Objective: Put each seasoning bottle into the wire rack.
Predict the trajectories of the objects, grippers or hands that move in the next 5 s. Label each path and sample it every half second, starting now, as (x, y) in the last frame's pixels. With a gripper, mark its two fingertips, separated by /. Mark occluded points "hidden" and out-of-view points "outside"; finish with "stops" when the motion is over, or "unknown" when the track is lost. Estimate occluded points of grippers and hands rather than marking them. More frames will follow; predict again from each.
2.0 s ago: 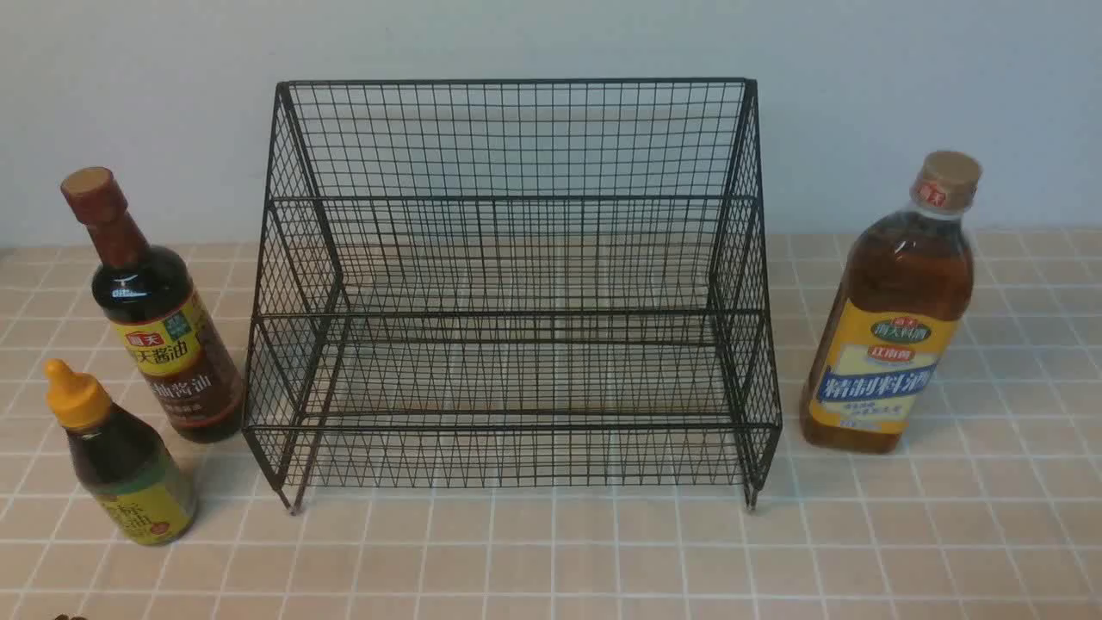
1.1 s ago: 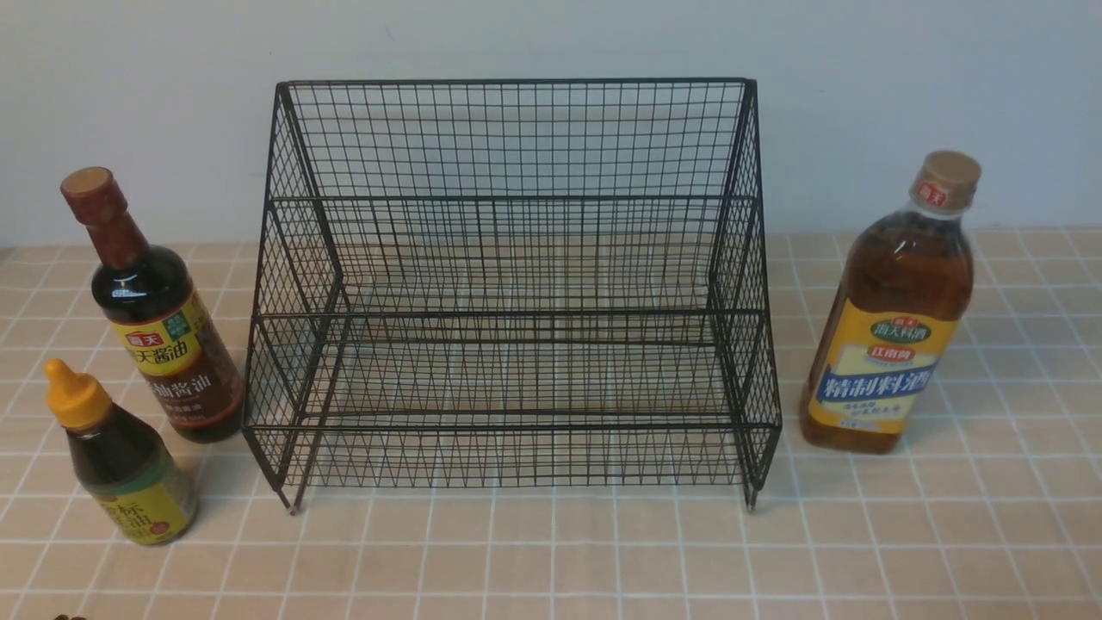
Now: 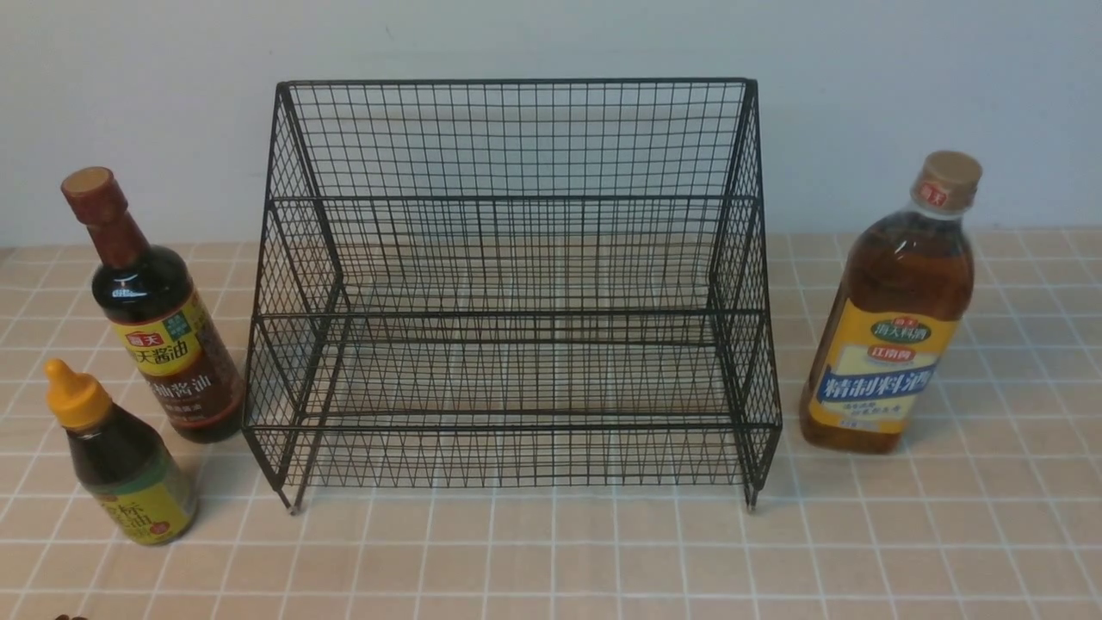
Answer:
amber cooking wine bottle: (892, 313) (892, 313) (892, 313) (892, 313) (906, 307) (972, 82) (905, 53) (741, 85) (705, 152) (680, 220) (666, 250)
robot's right gripper: outside outside (939, 144)/(1044, 120) (892, 216)/(981, 195) (905, 190)/(953, 173) outside outside outside outside (646, 76)/(684, 59) (637, 120)/(675, 103)

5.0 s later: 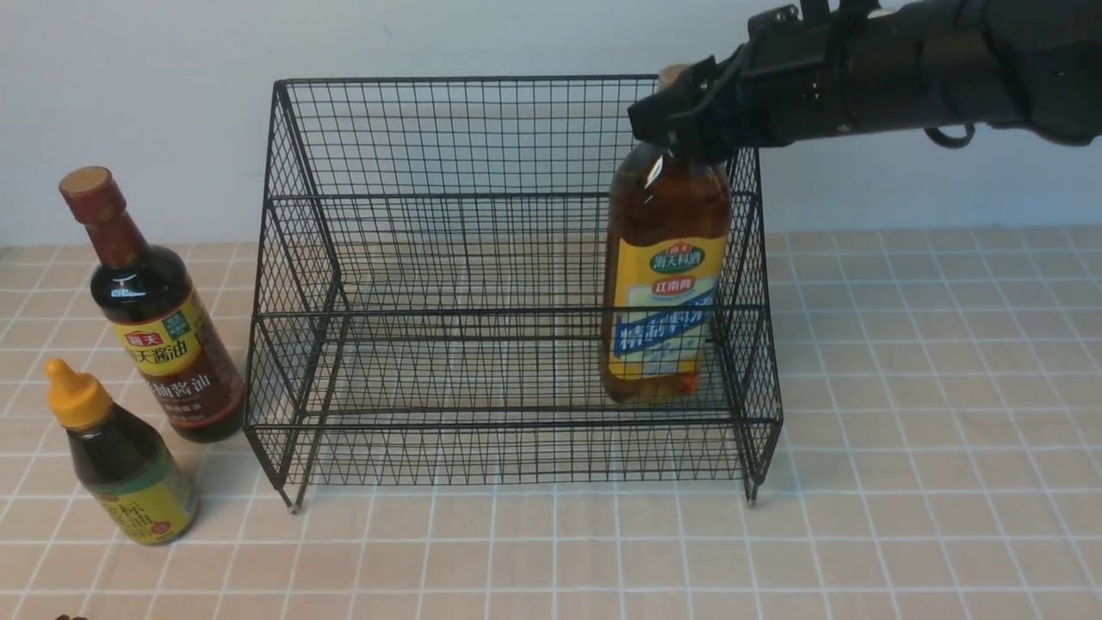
robot's left gripper: outside outside outside outside outside outside outside outside outside (55, 580)/(55, 580) outside
robot's right gripper: (637, 120)/(675, 103) outside outside outside outside outside outside outside stops

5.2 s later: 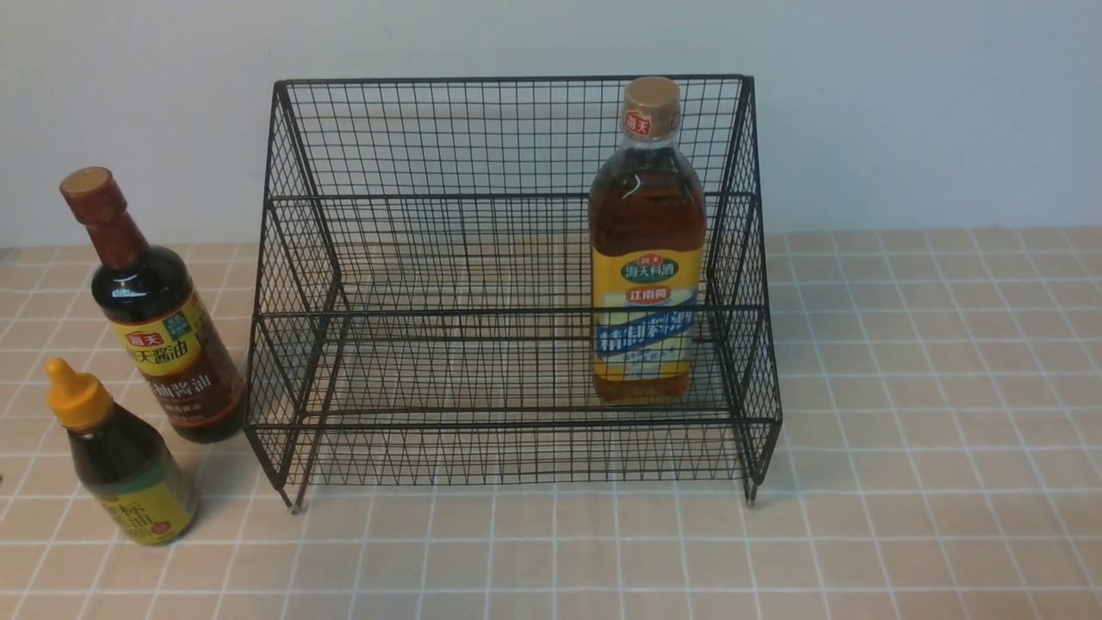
small sauce bottle with yellow cap: (124, 462) (124, 462) (124, 462) (119, 463) (105, 463) (98, 341) (182, 311) (267, 331) (304, 353) (324, 382) (324, 382)
robot's left gripper: outside outside/(38, 343) outside/(95, 351) (25, 387)/(111, 376) (46, 380)/(98, 374) (35, 214)/(95, 222) (103, 187)/(155, 193) (255, 183)/(302, 193) (303, 253)/(344, 262) (306, 269)/(363, 277) (196, 136)/(280, 151)

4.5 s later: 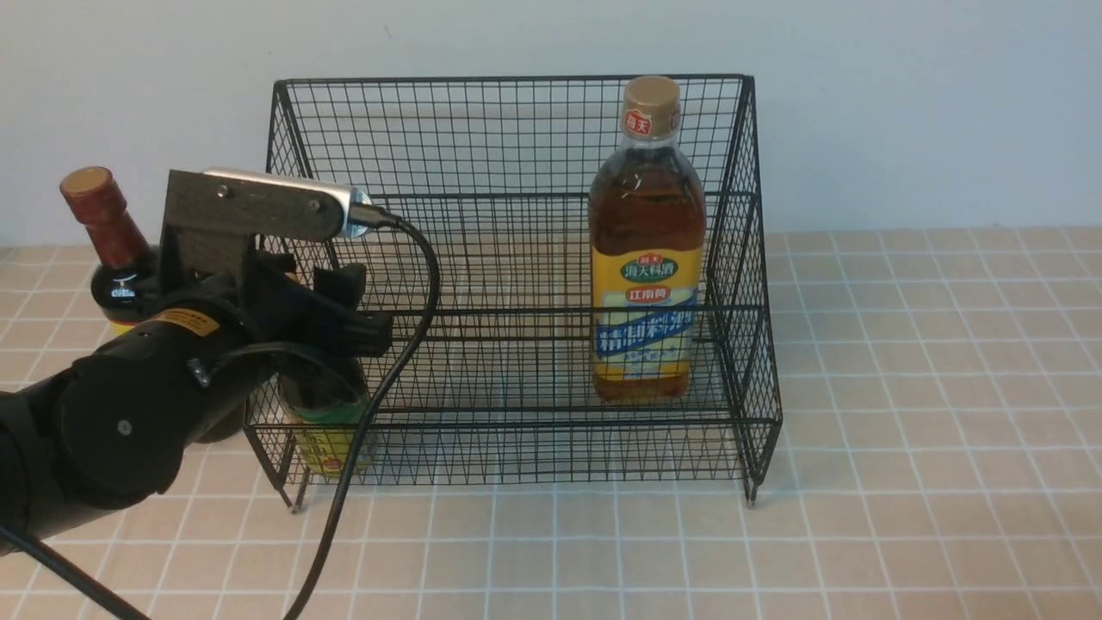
dark soy sauce bottle with red neck: (160, 319) (160, 319) (160, 319) (160, 319) (160, 319) (160, 319) (160, 319) (160, 319) (160, 319) (159, 320) (156, 296)
robot's left gripper: (306, 269)/(363, 277) (196, 136)/(280, 151) outside/(18, 79) (284, 178)/(312, 175) (477, 276)/(477, 276) (332, 454)/(332, 454) (53, 226)/(54, 226) outside (34, 108)/(116, 114) (68, 182)/(164, 187) (112, 195)/(153, 196)

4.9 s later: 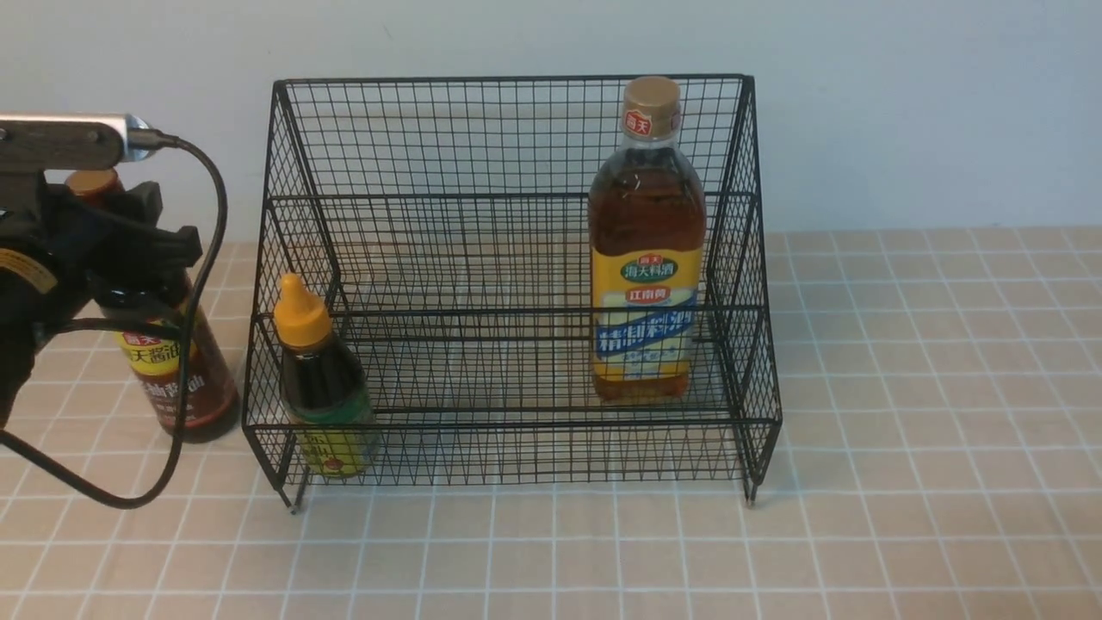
dark soy sauce bottle with red neck: (158, 320) (146, 198) (134, 76) (232, 54) (297, 80) (300, 111) (311, 159) (322, 224) (324, 252) stops
robot's left gripper: (112, 195)/(153, 196) (10, 58)/(61, 62) outside outside outside outside outside (326, 92)/(365, 99) (313, 152)/(352, 159) (262, 90)/(343, 103) outside

